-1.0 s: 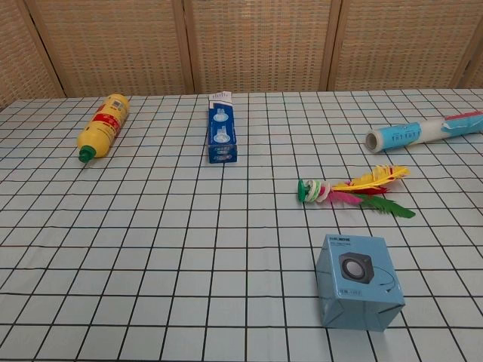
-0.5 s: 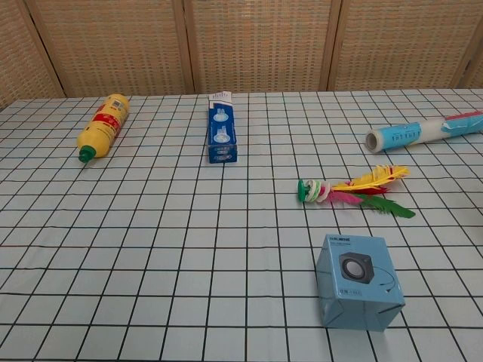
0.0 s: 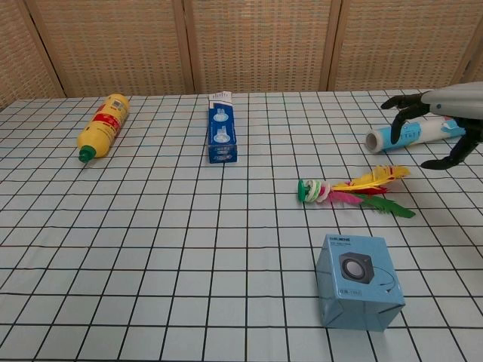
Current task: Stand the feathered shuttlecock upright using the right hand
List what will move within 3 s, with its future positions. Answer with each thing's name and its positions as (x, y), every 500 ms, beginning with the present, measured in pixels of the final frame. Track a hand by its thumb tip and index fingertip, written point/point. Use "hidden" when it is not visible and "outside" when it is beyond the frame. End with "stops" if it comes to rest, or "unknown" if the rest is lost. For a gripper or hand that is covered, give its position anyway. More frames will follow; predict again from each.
colorful feathered shuttlecock: (353, 192) (353, 192) (355, 193) (353, 181) (347, 170) (305, 159) (299, 157)
five-fingered robot hand: (423, 165)/(393, 143) (400, 185)/(376, 170) (403, 183)/(390, 166) (401, 162)/(386, 146) (393, 130)/(383, 122) (328, 124)/(326, 118) (319, 130)/(267, 89)

